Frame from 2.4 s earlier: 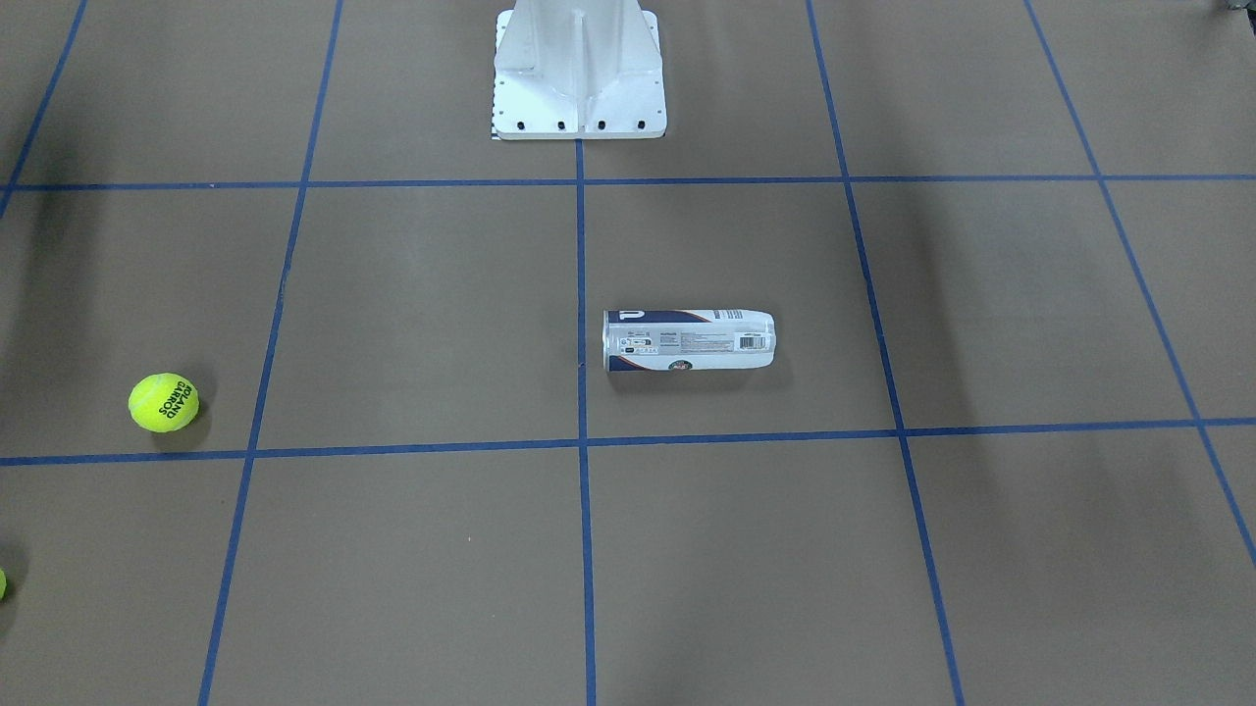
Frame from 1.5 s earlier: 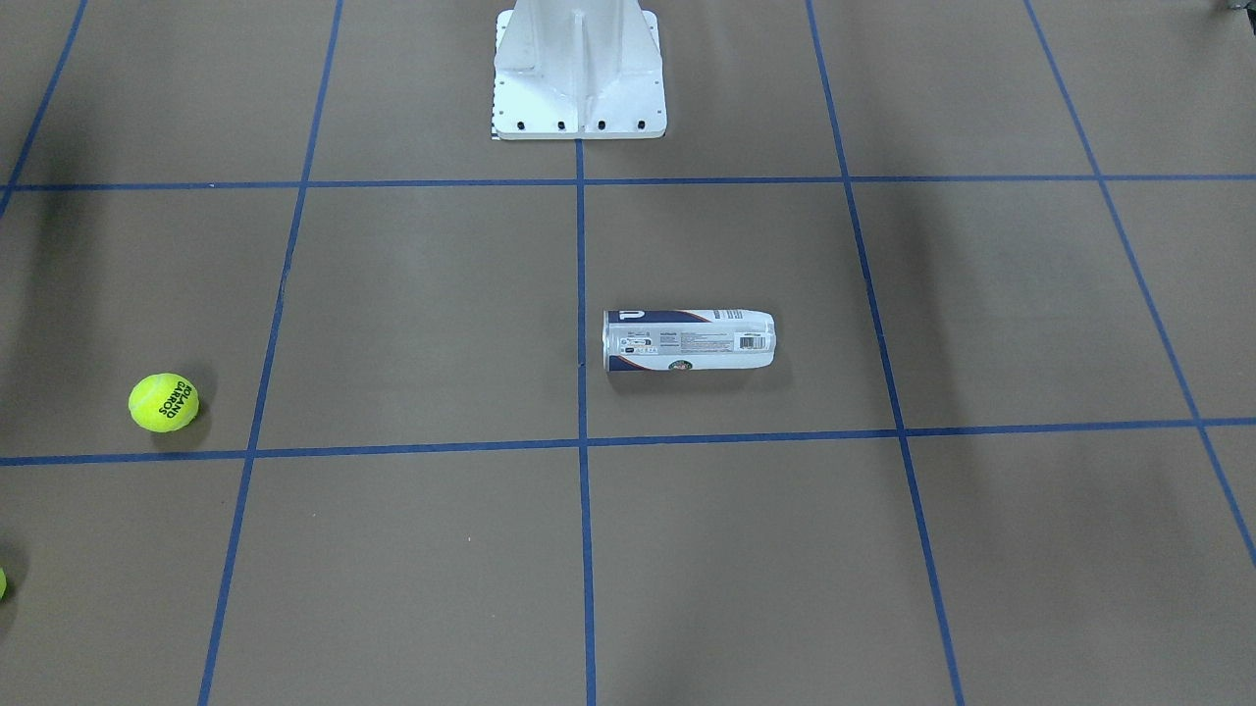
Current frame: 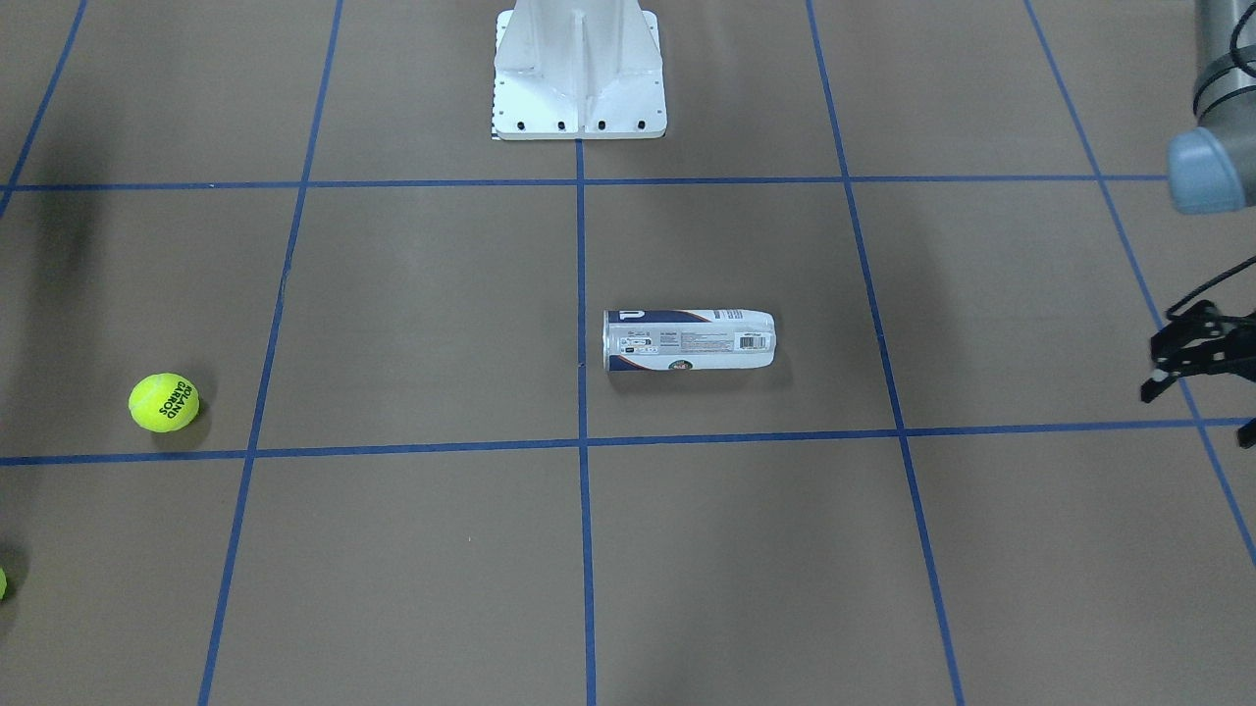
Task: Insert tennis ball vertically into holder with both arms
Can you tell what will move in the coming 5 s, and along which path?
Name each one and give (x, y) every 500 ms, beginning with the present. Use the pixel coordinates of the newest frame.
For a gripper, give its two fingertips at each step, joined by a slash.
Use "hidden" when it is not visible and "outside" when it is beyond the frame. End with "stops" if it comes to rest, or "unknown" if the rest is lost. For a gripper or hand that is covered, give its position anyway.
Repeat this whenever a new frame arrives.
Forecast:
robot's left gripper: (1241, 436)/(1149, 394) (955, 446)/(890, 381) (744, 418)/(700, 353) (663, 372)/(642, 310) (628, 356)/(616, 297) (619, 354)/(609, 297) (620, 357)/(611, 302) (615, 359)/(607, 307) (611, 360)/(603, 308) (616, 367)/(608, 318) (615, 366)/(608, 320)

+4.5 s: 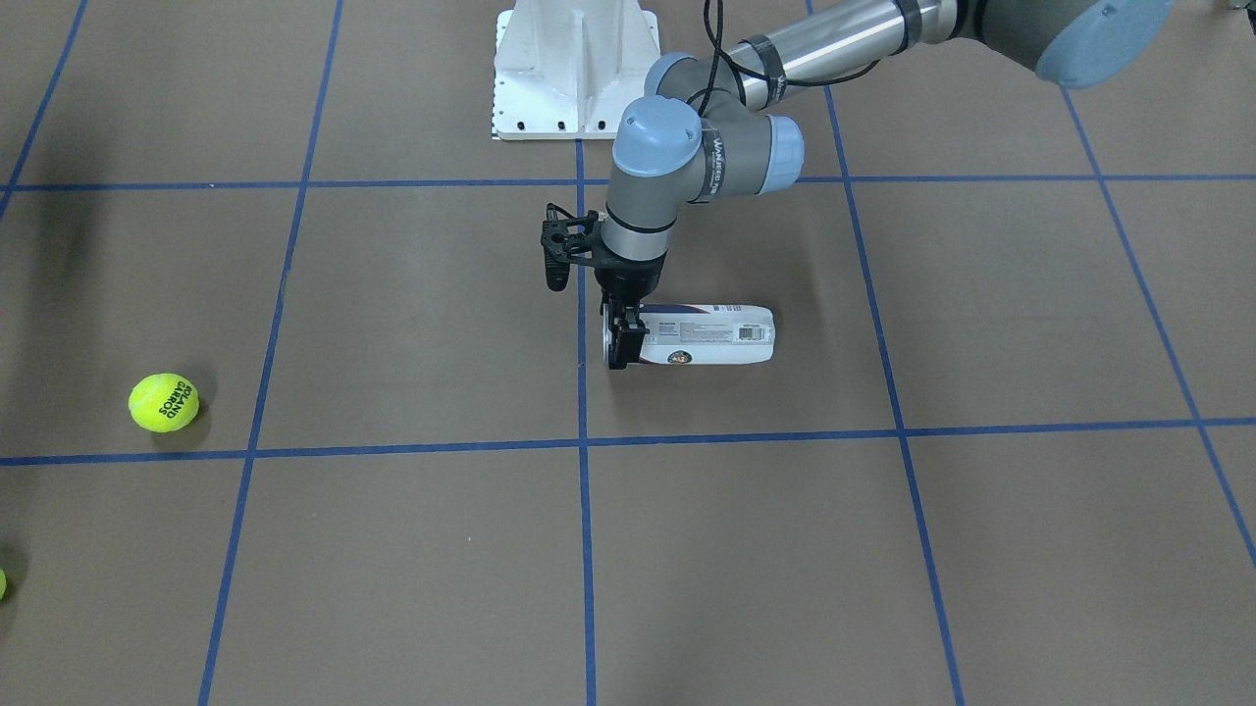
white and blue tennis ball can: (689, 335) (688, 335) (676, 324) (642, 289) (587, 265) (530, 242) (569, 320) (583, 354) stops
robot's left gripper: (616, 366)/(608, 318) (615, 366)/(608, 320) (607, 360)/(600, 318) (559, 308)/(550, 264) (504, 246)/(477, 196) (503, 244)/(449, 183) (579, 337)/(517, 275) (597, 375)/(543, 320) (577, 370)/(527, 318) (584, 372)/(528, 316) (598, 376)/(541, 320)

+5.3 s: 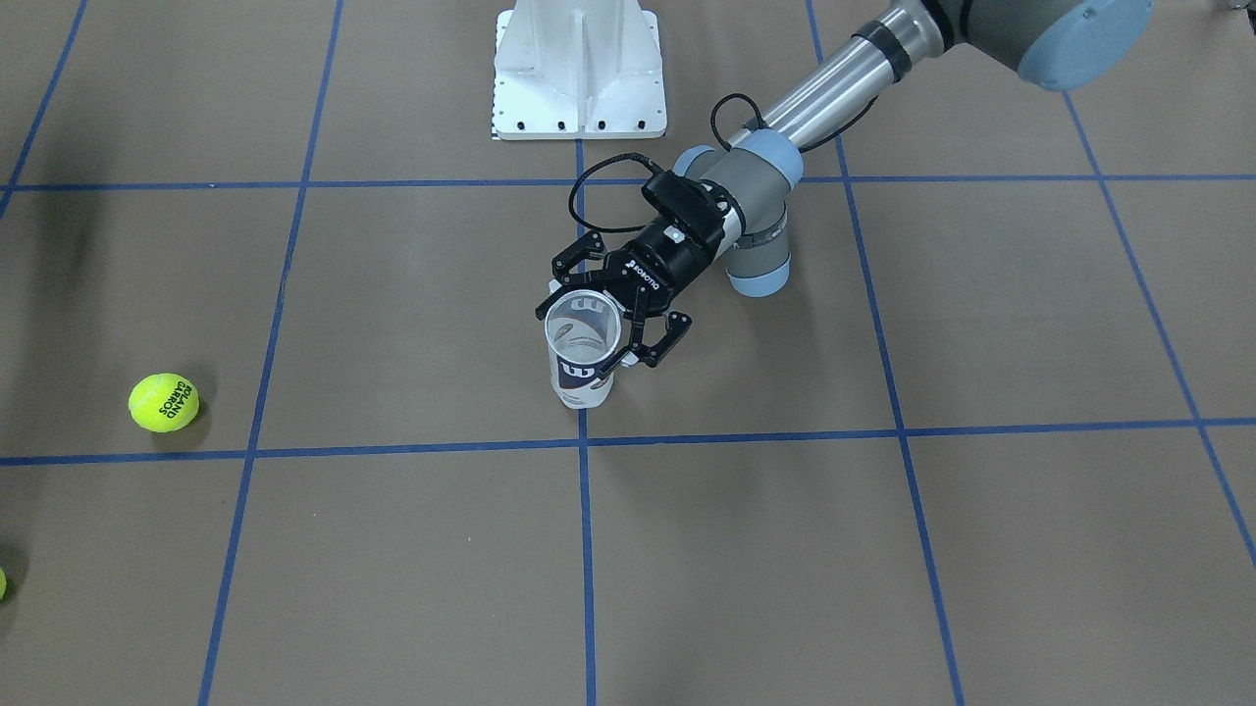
yellow tennis ball: (163, 402) (163, 402) (163, 402) (164, 402) (167, 402) (189, 401) (271, 396) (352, 380) (430, 339) (508, 297) (552, 282)
robot's right gripper: outside outside (48, 347)/outside (180, 381)/(97, 387) (203, 391)/(121, 396) (203, 401)/(143, 405) (274, 403)/(217, 410) (391, 373)/(334, 378) (497, 306)/(431, 306) (574, 279)/(509, 277) (594, 275)/(522, 274)

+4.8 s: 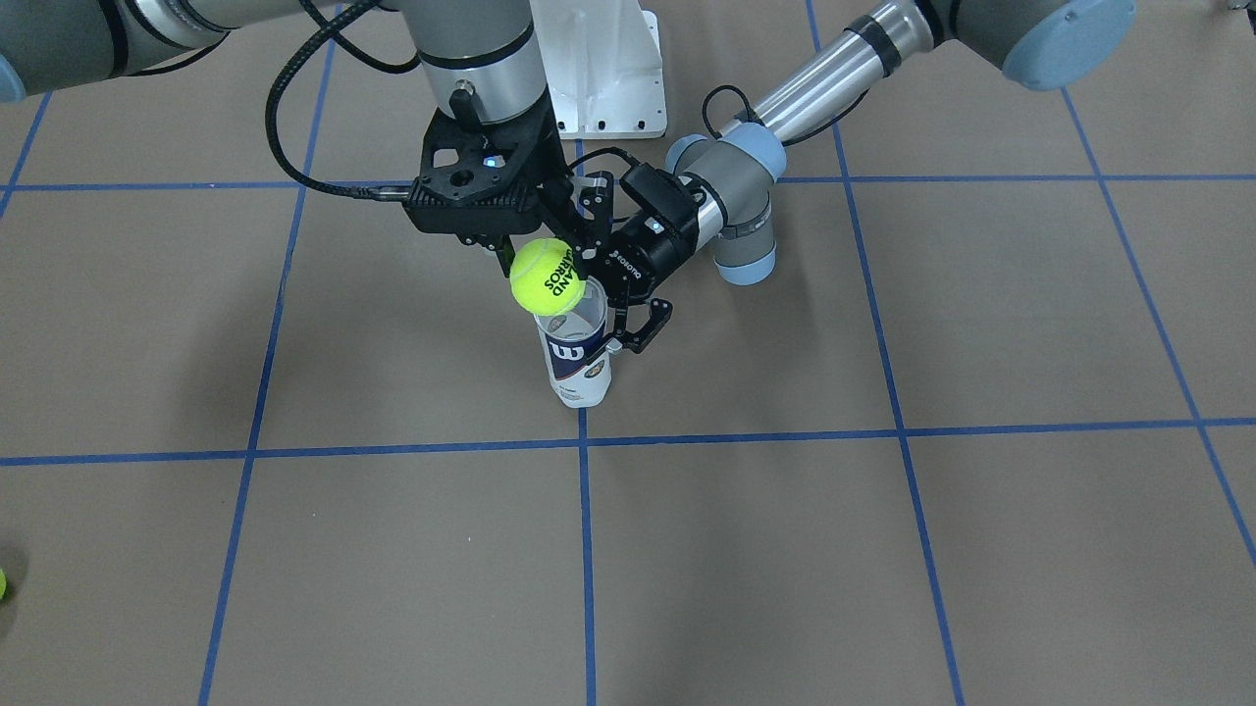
yellow tennis ball: (547, 277) (556, 287) (565, 298) stops
yellow tennis ball: (0, 582) (0, 582) (0, 582) (0, 582) (0, 582) (0, 582) (0, 582) (0, 585) (0, 593) (42, 574) (165, 501)
robot's right gripper: (587, 276)/(522, 275) (605, 270)/(513, 268) (592, 276)/(498, 278) (424, 359)/(319, 370) (173, 525)/(51, 555) (39, 590)/outside outside outside outside (54, 578)/outside (204, 494)/(137, 502)

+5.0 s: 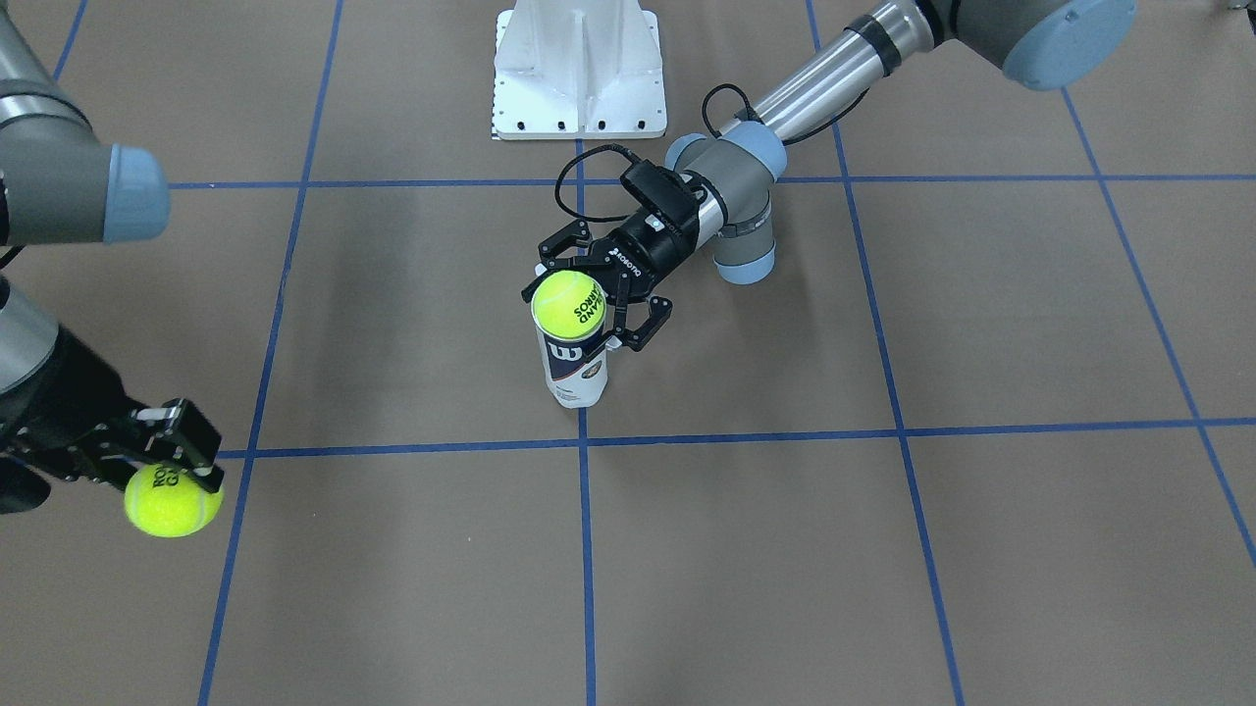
yellow tennis ball: (173, 496) (336, 389) (499, 282) (544, 264) (551, 273) (559, 282) (562, 294) (564, 307) (568, 323) (571, 339) (567, 336)
robot's right gripper: (215, 485)/(148, 492) (418, 334)/(348, 333) (569, 261)/(501, 256) (595, 265)/(531, 260) (595, 275)/(533, 271) (599, 275)/(530, 273) (609, 271)/(520, 269) (578, 282)/(540, 283) (579, 303)/(547, 304) (570, 285)/(545, 286) (517, 282)/(410, 291)

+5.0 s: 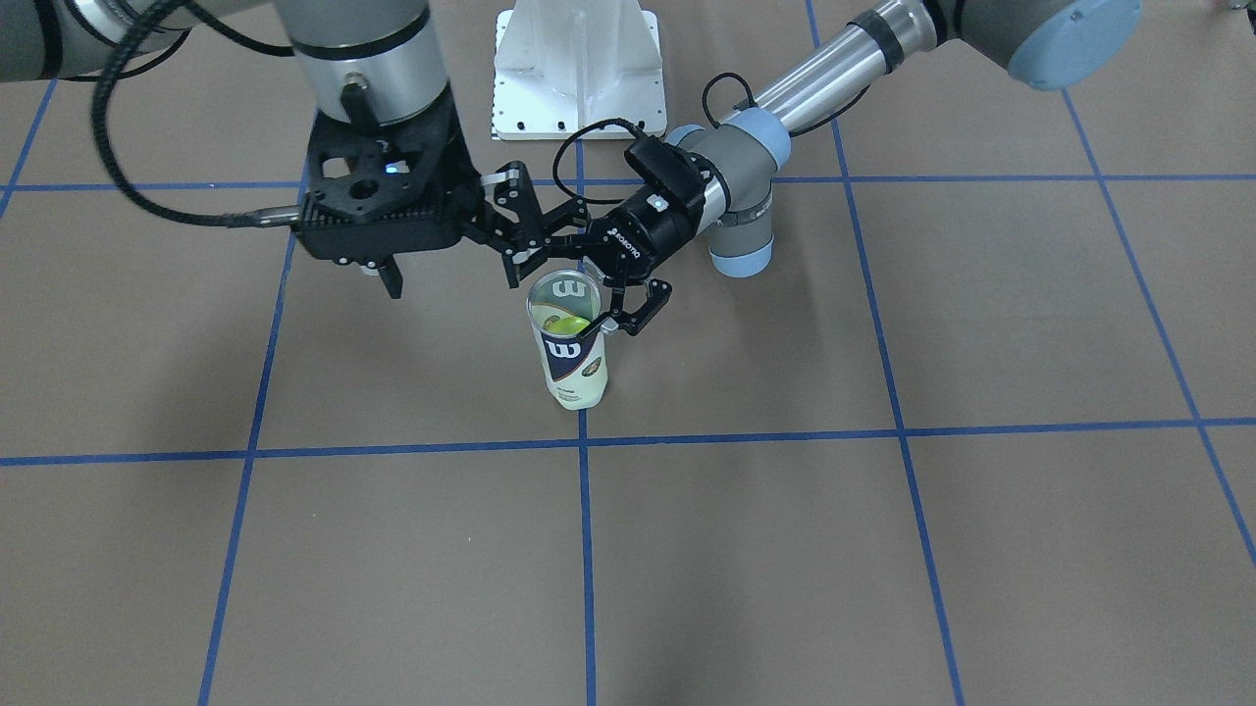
robot's left gripper: (575, 335)/(518, 275) (601, 332)/(537, 268) (761, 372)/(689, 319) (953, 437)/(871, 393) (1219, 468)/(1122, 419) outside outside outside outside stops
robot's right gripper: (508, 285)/(401, 295) (335, 340)/(216, 358) (96, 389)/outside outside outside outside outside outside outside stops

